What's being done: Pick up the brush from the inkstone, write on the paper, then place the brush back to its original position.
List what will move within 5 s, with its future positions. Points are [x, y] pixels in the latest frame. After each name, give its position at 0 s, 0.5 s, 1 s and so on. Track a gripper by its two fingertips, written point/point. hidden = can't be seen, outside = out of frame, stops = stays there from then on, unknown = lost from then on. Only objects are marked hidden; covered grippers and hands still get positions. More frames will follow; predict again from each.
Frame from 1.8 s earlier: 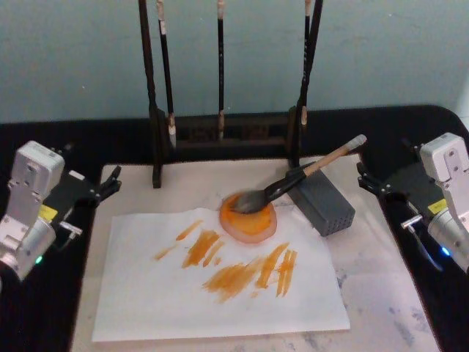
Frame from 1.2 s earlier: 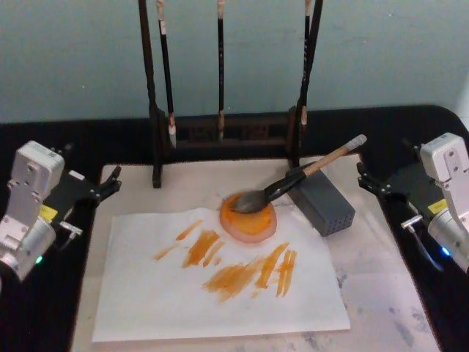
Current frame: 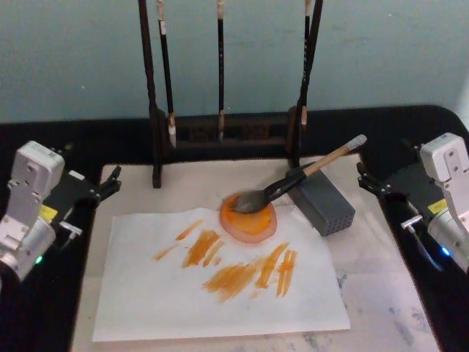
robot's right gripper: [360, 163]/[401, 139] [358, 163]/[399, 142] [350, 157]/[385, 156] [346, 146]/[371, 162] [334, 140]/[354, 162] [324, 138]/[342, 162] [322, 133]/[340, 157] [322, 133]/[340, 156] [325, 138]/[336, 152] [330, 144]/[333, 148] [331, 142]/[334, 146]

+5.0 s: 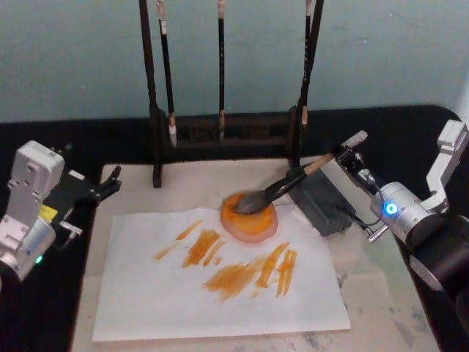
large calligraphy brush with wooden handle: [298, 175] [299, 164] [300, 153] [294, 150] [277, 156] [250, 174] [229, 196] [220, 208] [217, 211] [219, 212] [225, 210]
robot's right gripper: [331, 142]/[334, 146] [330, 119]/[333, 123] [321, 107]/[326, 108] [307, 104]/[313, 103] [281, 109]/[287, 106] [248, 126]/[255, 121] [222, 150]/[228, 144] [210, 164]/[216, 158] [204, 167]/[210, 161] [208, 170]/[213, 164] [216, 166]/[222, 160]

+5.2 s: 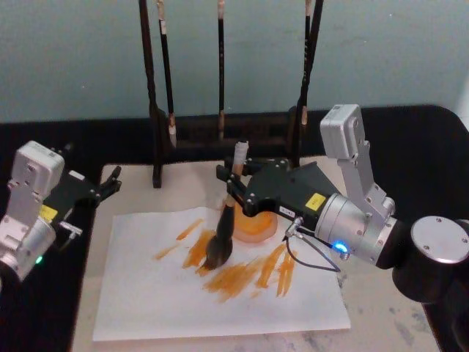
large calligraphy brush with wooden handle: [228, 208] [237, 201] [243, 197] [245, 192] [251, 176] [273, 156] [291, 142] [294, 148] [292, 154] [291, 158] [291, 162]
robot's right gripper: [219, 165]/[225, 159] [228, 159]/[234, 153] [234, 155]/[240, 149] [234, 153]/[240, 147] [244, 129]/[251, 124] [278, 95]/[285, 92] [306, 96]/[312, 96] [312, 104]/[317, 105] [309, 109]/[315, 110] [309, 115]/[314, 117] [311, 122]/[315, 123]

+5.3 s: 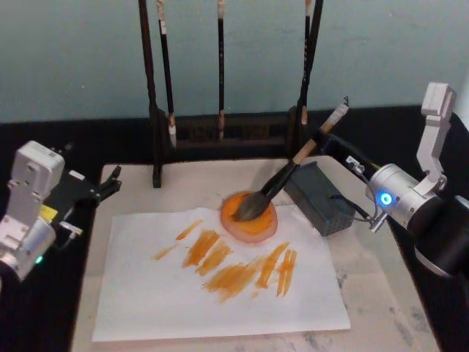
large calligraphy brush with wooden handle: [291, 164] [292, 164] [292, 164] [293, 165] [295, 167] [296, 168] [298, 170] [301, 174] [303, 178] [305, 180] [306, 182]
robot's right gripper: [312, 122]/[317, 124] [313, 122]/[318, 124] [313, 122]/[318, 124] [306, 119]/[322, 125] [301, 117]/[328, 127] [301, 117]/[328, 127] [306, 119]/[333, 130] [314, 125]/[341, 136] [321, 130]/[347, 142] [326, 135]/[353, 147] [326, 139]/[353, 151]

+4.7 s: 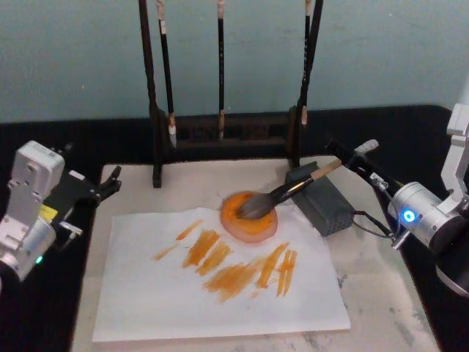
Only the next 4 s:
robot's right gripper: [326, 134]/[352, 146] [327, 142]/[355, 154] [333, 155]/[363, 165] [335, 164]/[375, 158] [329, 179]/[373, 163] stops

